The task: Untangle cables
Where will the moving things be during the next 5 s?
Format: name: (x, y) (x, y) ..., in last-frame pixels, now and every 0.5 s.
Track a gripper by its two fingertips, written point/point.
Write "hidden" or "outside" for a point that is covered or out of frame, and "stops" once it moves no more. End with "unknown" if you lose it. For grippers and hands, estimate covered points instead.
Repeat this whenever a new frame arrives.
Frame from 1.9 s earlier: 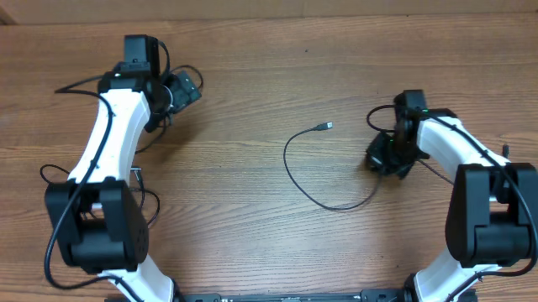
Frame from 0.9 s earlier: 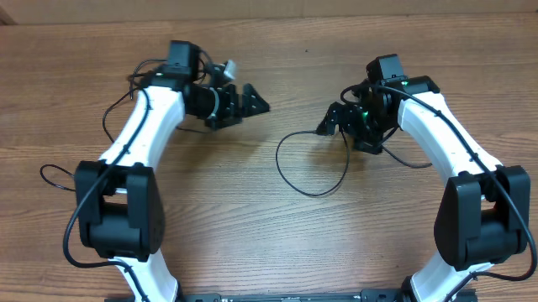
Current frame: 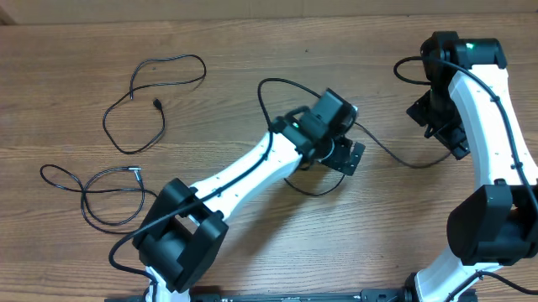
black USB cable with silver plug: (353, 156) (353, 156) (353, 156) (353, 156) (353, 156) (344, 148) (330, 136) (312, 120) (283, 93) (255, 110) (242, 119)
robot's left gripper: (321, 143)/(358, 157) (346, 150)/(346, 150) (305, 121)/(305, 121) (292, 110)/(324, 112) (327, 151)/(365, 165) (344, 164)/(344, 164) (317, 139)/(317, 139) (305, 111)/(305, 111) (274, 58)/(274, 58) (235, 93)/(235, 93) (189, 109)/(190, 109)
robot's right gripper: (428, 127)/(461, 156) (429, 98)/(457, 131) (429, 90)/(456, 124) stops

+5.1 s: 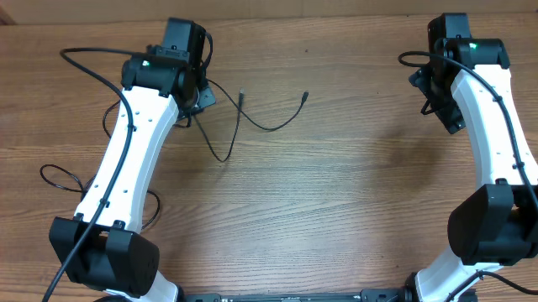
black USB cable with silver plug: (240, 120) (245, 119) (217, 133) stops
robot's left gripper: (193, 104)/(194, 104) (191, 100)/(236, 96) (142, 88)/(176, 61) (169, 105)/(191, 75) (146, 95)/(146, 95) (75, 94)/(75, 94) (63, 102)/(63, 101) (43, 125)/(43, 125) (44, 129)/(44, 129) (71, 125)/(72, 125) (99, 130)/(99, 130)

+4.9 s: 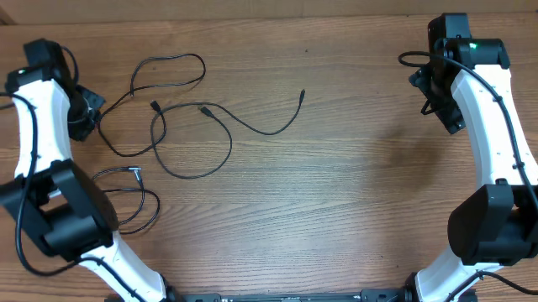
black cable with dark plug: (150, 101) (150, 101) (150, 101) (150, 101) (150, 101) (150, 101) (150, 101) (150, 101) (150, 101) (150, 101) (138, 98)
robot's left gripper: (94, 127)/(94, 127) (111, 134)/(113, 131) (111, 141)/(133, 115) (117, 107)/(153, 83) (150, 141)/(203, 132) (150, 113)/(203, 104) (141, 110)/(199, 112) (86, 129)/(153, 122) (150, 99)/(180, 68) (164, 106)/(178, 75) (153, 86)/(153, 86)

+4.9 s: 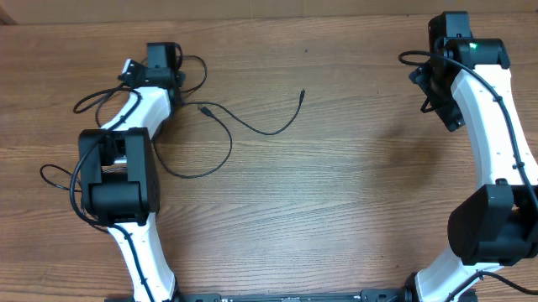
black cable with dark plug: (150, 100) (94, 93) (73, 89) (94, 88) stops
robot's left gripper: (163, 86)/(163, 86) (48, 41)/(48, 41) (103, 71)/(104, 71) (103, 116)/(119, 87) (106, 121)/(123, 88) (91, 109)/(111, 73) (97, 106)/(121, 66) (84, 119)/(120, 84) (83, 143)/(126, 113) (79, 190)/(140, 176) (88, 208)/(147, 192)

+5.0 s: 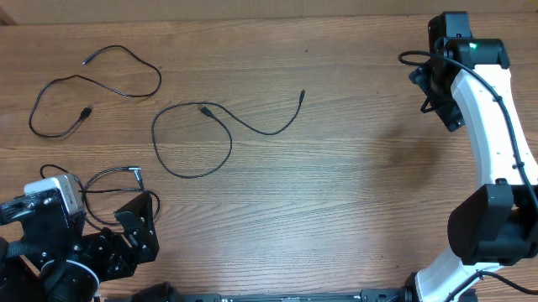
robot's left gripper: (88, 208)/(147, 192) (111, 220)/(171, 220) (124, 259)/(182, 263) (131, 209)/(185, 215) (150, 187)/(195, 193) (137, 181)/(181, 177) (134, 180)/(177, 175) (133, 181)/(176, 174) (140, 179)/(183, 175) (152, 177)/(195, 177) (152, 177)/(195, 177)

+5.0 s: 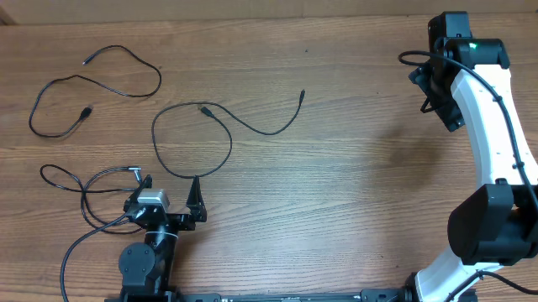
robot's right gripper: (429, 87)/(455, 121) (429, 87)/(455, 121) (429, 86)/(455, 121) (464, 65)/(489, 111) (533, 82)/outside outside outside (464, 154)/(477, 180) (438, 153)/(458, 166) (428, 156)/(449, 168) (407, 162)/(438, 171)

